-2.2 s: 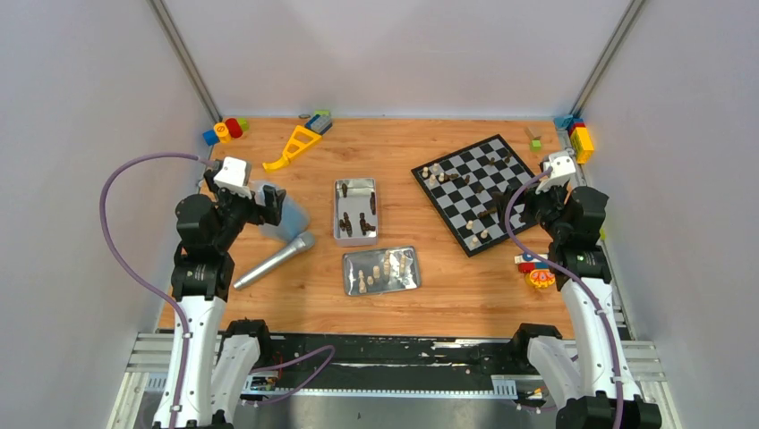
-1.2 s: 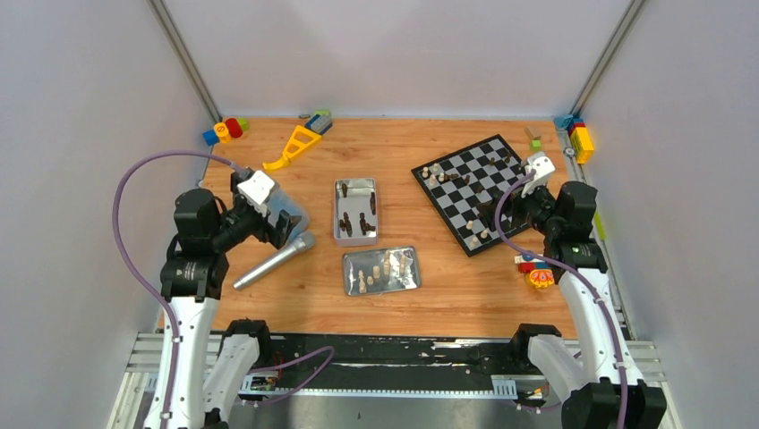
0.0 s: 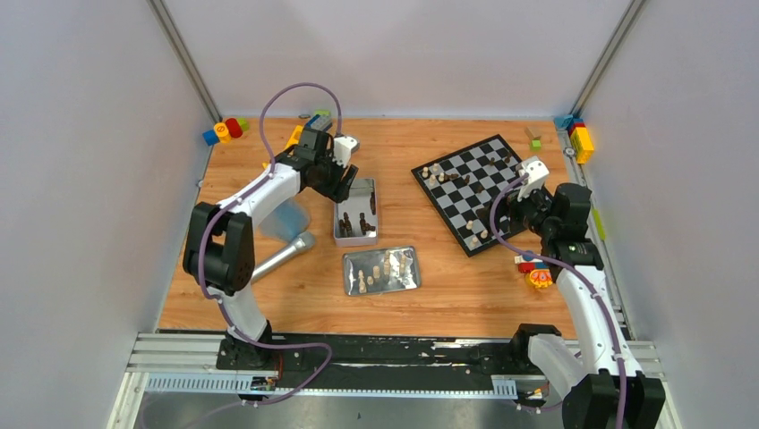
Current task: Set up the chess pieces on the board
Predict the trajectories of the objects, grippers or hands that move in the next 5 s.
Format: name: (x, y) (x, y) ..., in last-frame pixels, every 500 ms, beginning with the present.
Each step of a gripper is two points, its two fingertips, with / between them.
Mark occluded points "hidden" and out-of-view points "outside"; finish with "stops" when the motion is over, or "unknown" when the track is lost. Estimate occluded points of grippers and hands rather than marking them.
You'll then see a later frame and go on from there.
metal tin with dark chess pieces: (356, 211) (354, 212) (352, 213) (337, 218) (322, 214) stops
shallow metal tray with light chess pieces: (381, 270) (381, 270) (381, 270) (381, 275) (381, 275) (381, 275) (373, 277) (350, 278) (324, 278) stops
silver microphone: (275, 261) (275, 261) (275, 261) (268, 264) (262, 268) (262, 269) (262, 269) (260, 268) stops
blue plastic-wrapped block: (281, 213) (281, 213) (281, 213) (279, 214) (269, 214) stops
dark brown chess piece: (363, 223) (361, 224) (359, 225) (340, 229) (327, 226) (326, 225) (326, 225) hidden hidden (326, 225) (326, 225)
robot's left gripper: (331, 186)/(348, 197) (324, 196)/(342, 206) (333, 208)/(336, 209) (318, 207)/(318, 207) (298, 205)/(307, 206) (285, 173)/(313, 180) (277, 163)/(307, 176) (263, 162)/(296, 177) (256, 152)/(290, 167) stops
robot's right gripper: (477, 210)/(507, 194) (460, 219)/(486, 202) (460, 218)/(487, 199) (461, 218)/(487, 199) (459, 219)/(485, 200) (434, 256)/(439, 243) (418, 275)/(418, 271) (373, 284)/(373, 281) (323, 286)/(322, 282) (341, 280)/(341, 275) (370, 289)/(370, 285)

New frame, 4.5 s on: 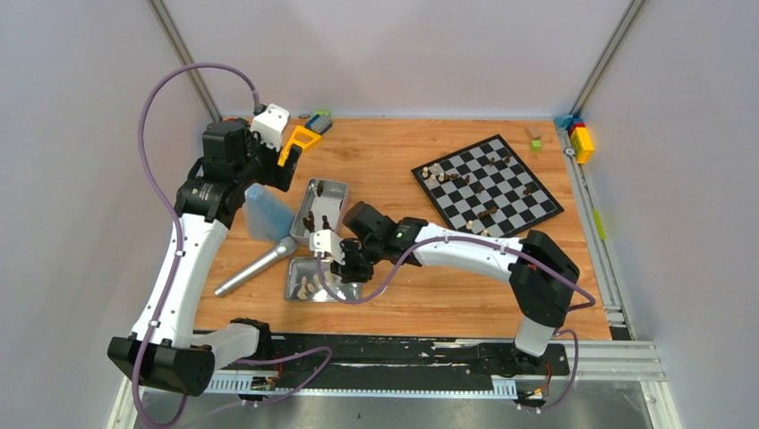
black and white chessboard: (487, 194) (487, 194) (487, 194) (487, 194) (487, 194) (487, 194) (487, 194) (479, 198) (453, 211) (436, 218) (428, 220)
shallow metal tray with light chess pieces: (323, 279) (323, 279) (304, 284) (288, 289) stops
tall dark brown chess piece: (487, 213) (487, 213) (487, 213) (487, 213) (487, 213) (487, 213) (487, 213) (476, 217) (440, 230) (419, 236) (410, 238)
robot's left gripper: (259, 150)/(292, 166) (261, 151)/(295, 167) (260, 156)/(292, 173) (259, 155)/(291, 173) (284, 156)/(313, 175) (294, 158)/(322, 175) (295, 160)/(323, 178) (295, 161)/(323, 178) (307, 171)/(331, 188) (348, 204)/(366, 214) (359, 215)/(375, 220)
robot's right gripper: (343, 281)/(343, 275) (370, 288)/(370, 285) (347, 286)/(347, 284) (331, 286)/(331, 283) (407, 200)/(421, 183) (519, 154)/(540, 156) (527, 164)/(543, 170) (525, 175)/(531, 178) (501, 200)/(505, 202) (478, 218)/(486, 219) (476, 214)/(485, 215)

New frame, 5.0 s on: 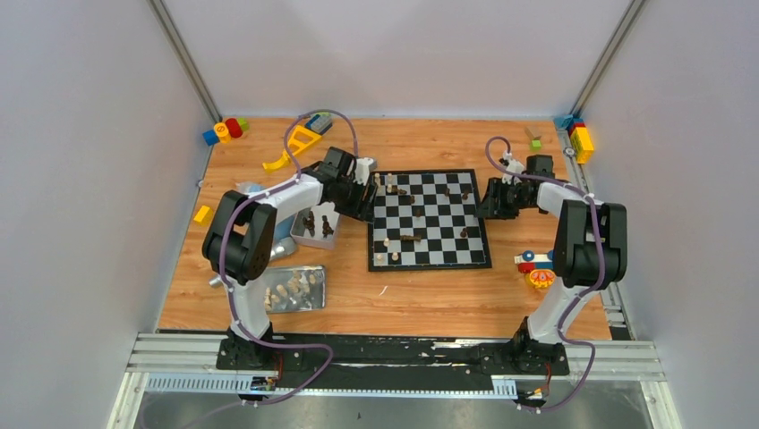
black and white chessboard: (428, 220) (426, 220) (421, 236) (418, 245) stops
dark brown chess piece: (326, 225) (326, 225) (326, 225) (326, 225) (326, 225) (326, 225) (326, 225) (326, 227) (326, 228) (322, 208) (355, 198)
tall dark brown chess piece: (410, 238) (407, 238) (403, 254) (400, 268) stops
robot's left gripper: (359, 216)/(375, 221) (367, 222)/(375, 225) (363, 235)/(371, 238) (358, 245)/(364, 248) (351, 223)/(367, 237) (335, 185)/(354, 200) (317, 189)/(336, 201) (320, 201)/(334, 211) (323, 219)/(330, 224) (324, 210)/(325, 211) (371, 185)/(372, 186)
robot's right gripper: (475, 214)/(484, 216) (472, 217)/(476, 218) (471, 235)/(476, 235) (469, 244)/(473, 244) (470, 217)/(482, 213) (464, 214)/(479, 206) (450, 222)/(463, 211) (441, 234)/(452, 222) (443, 235)/(453, 224) (446, 233)/(457, 222) (492, 210)/(507, 205)

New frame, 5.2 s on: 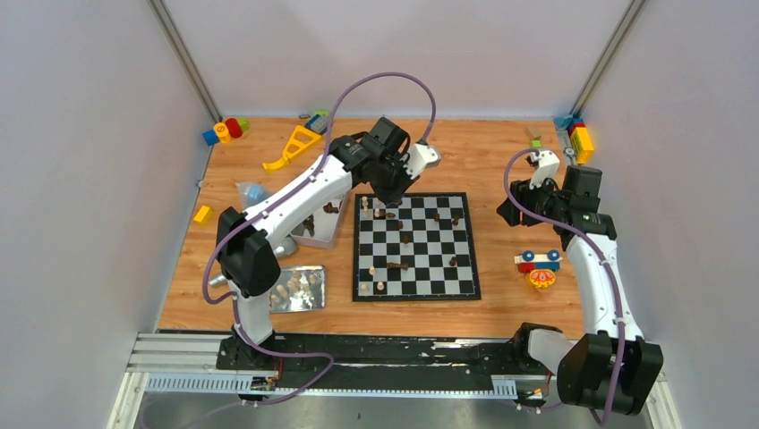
dark brown chess piece: (388, 204) (422, 210) (456, 234) (458, 239) (458, 243) stops
robot's left gripper: (397, 197)/(397, 198) (429, 209)/(430, 210) (462, 235)/(462, 236) (463, 239)/(463, 240) (460, 243)/(460, 244) (460, 244)/(461, 245) (461, 248)/(462, 249) (461, 247)/(462, 248) stops
robot's right gripper: (498, 209)/(513, 205) (516, 210)/(531, 209) (537, 211)/(553, 212) (534, 214)/(550, 215) stops

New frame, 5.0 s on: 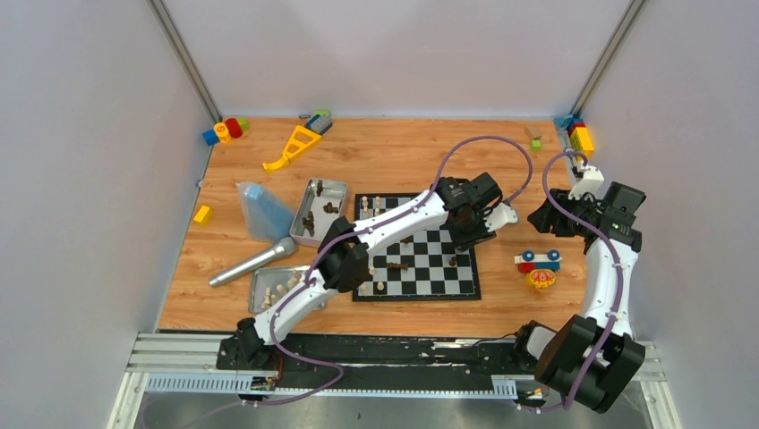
robot's left gripper: (462, 241)/(466, 252) (450, 230)/(457, 254) (394, 203)/(405, 228) (332, 199)/(348, 216) (299, 192)/(319, 207) (296, 193)/(316, 208) (296, 194)/(316, 208) (297, 194)/(316, 208) (306, 195)/(324, 210) (311, 196)/(328, 211) (312, 197)/(328, 211)
robot's right gripper: (529, 217)/(545, 218) (526, 217)/(542, 218) (493, 218)/(510, 212) (413, 239)/(421, 224) (397, 264)/(400, 248) (396, 273)/(399, 257) (393, 270)/(394, 259) (393, 251)/(394, 248) (390, 262)/(390, 259) (392, 266)/(392, 262) (396, 269)/(397, 255)

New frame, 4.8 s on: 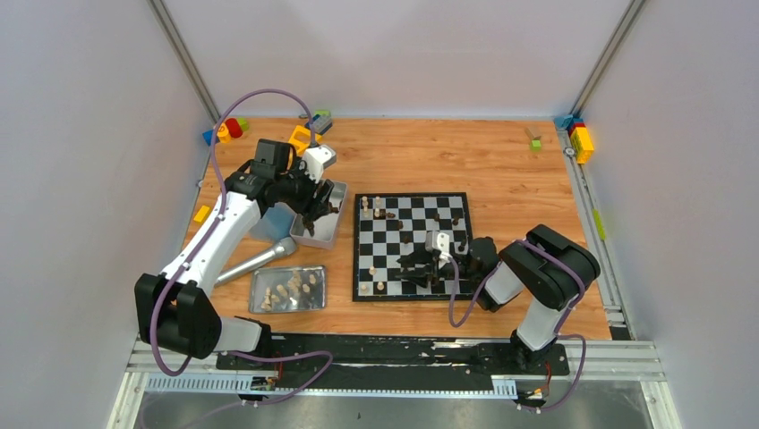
tall dark brown chess piece: (400, 268) (400, 268) (400, 268) (401, 268) (404, 264) (417, 248) (451, 229) (461, 227) (461, 231) stops
robot's right gripper: (395, 271)/(396, 259) (390, 248)/(393, 224) (400, 255)/(402, 233) (403, 282)/(405, 264) (404, 274)/(405, 267) (413, 257)/(414, 253) (448, 220)/(451, 216) (458, 225)/(461, 221) (460, 231)/(462, 228) stops

